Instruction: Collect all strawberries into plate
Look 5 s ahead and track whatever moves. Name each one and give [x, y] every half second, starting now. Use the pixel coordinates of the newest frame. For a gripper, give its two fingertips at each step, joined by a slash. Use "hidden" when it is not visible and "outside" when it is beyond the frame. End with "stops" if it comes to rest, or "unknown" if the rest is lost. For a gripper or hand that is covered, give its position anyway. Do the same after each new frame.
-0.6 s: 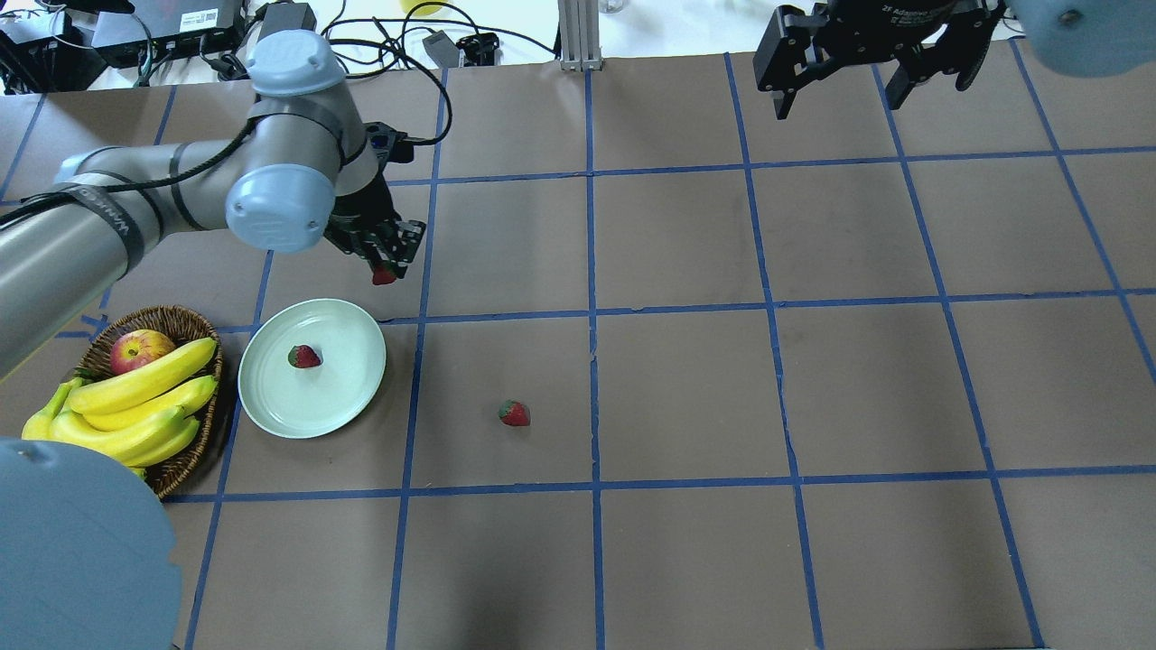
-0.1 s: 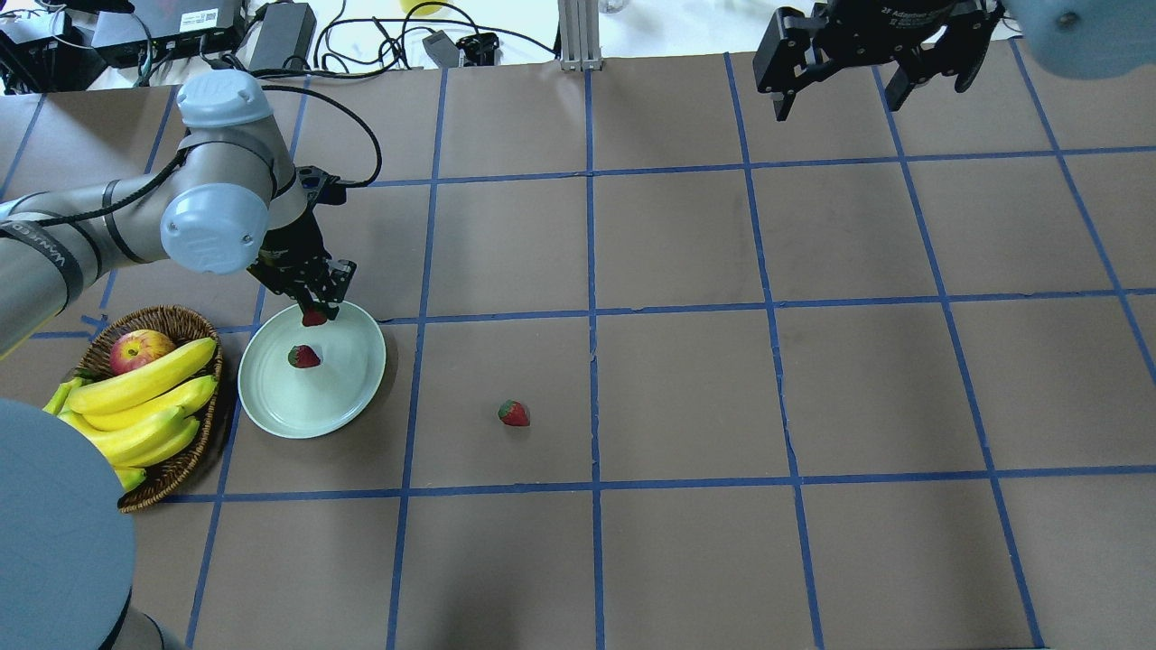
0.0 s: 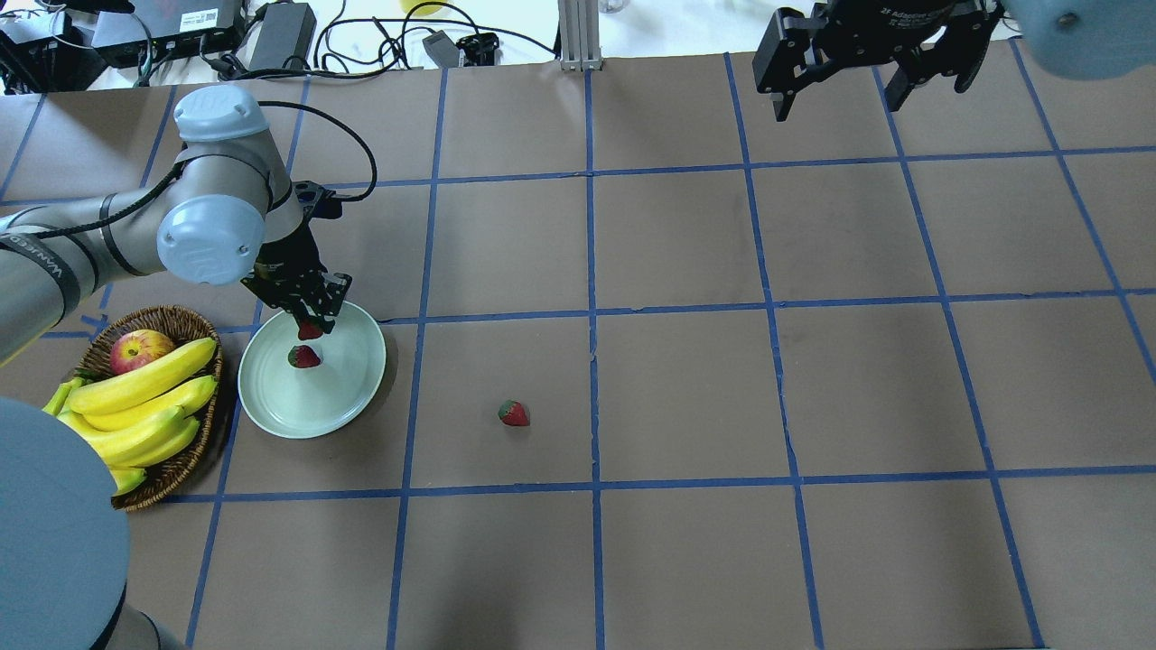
red strawberry: [311, 329] [326, 350] [342, 372] [354, 388] stops
red strawberry: [515, 413] [515, 413] [515, 413] [515, 413] [515, 413] [515, 413] [515, 413] [513, 403] [475, 352] [391, 300] [327, 320]
robot's left gripper: [309, 325]/[330, 328] [294, 335]/[347, 341] [362, 305]/[425, 314] [452, 344]/[519, 347] [469, 393]/[534, 394] [474, 405]/[536, 405] [480, 411]/[536, 409] [495, 412]/[524, 411] [490, 353]/[514, 352] [375, 292]/[399, 294] [303, 318]/[327, 322]

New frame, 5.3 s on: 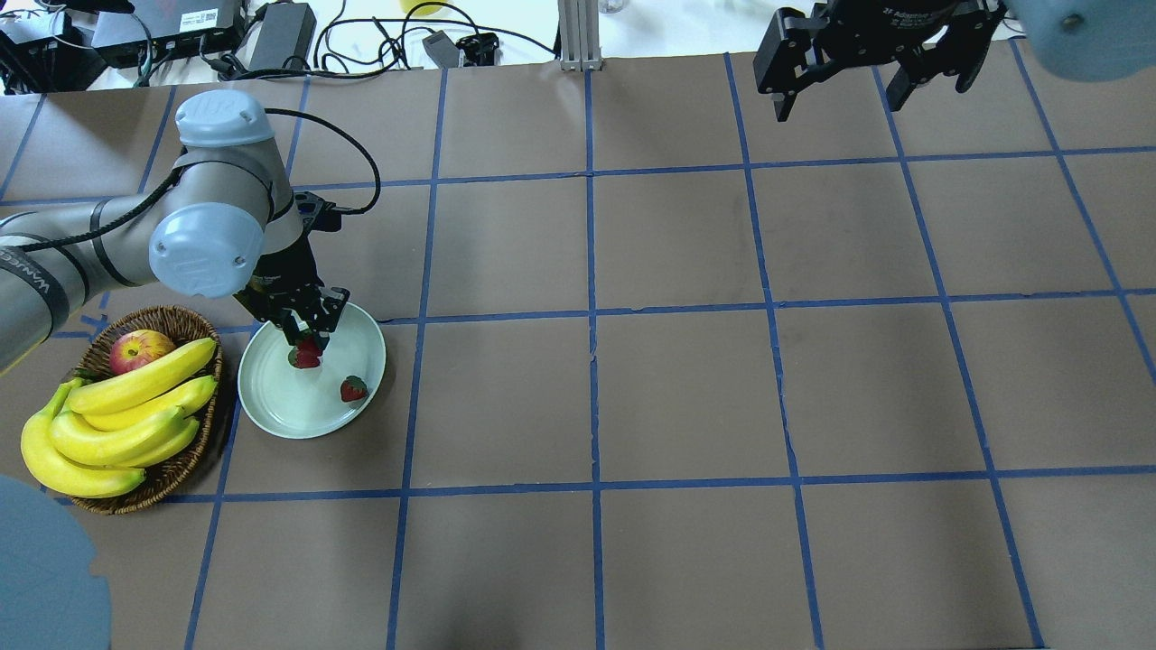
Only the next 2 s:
red strawberry: [309, 343] [329, 343] [350, 343] stops
robot's left gripper: [298, 339]/[322, 343] [267, 316]/[330, 325] [240, 245]/[315, 249] [210, 195]/[294, 195] [211, 190]/[298, 184]

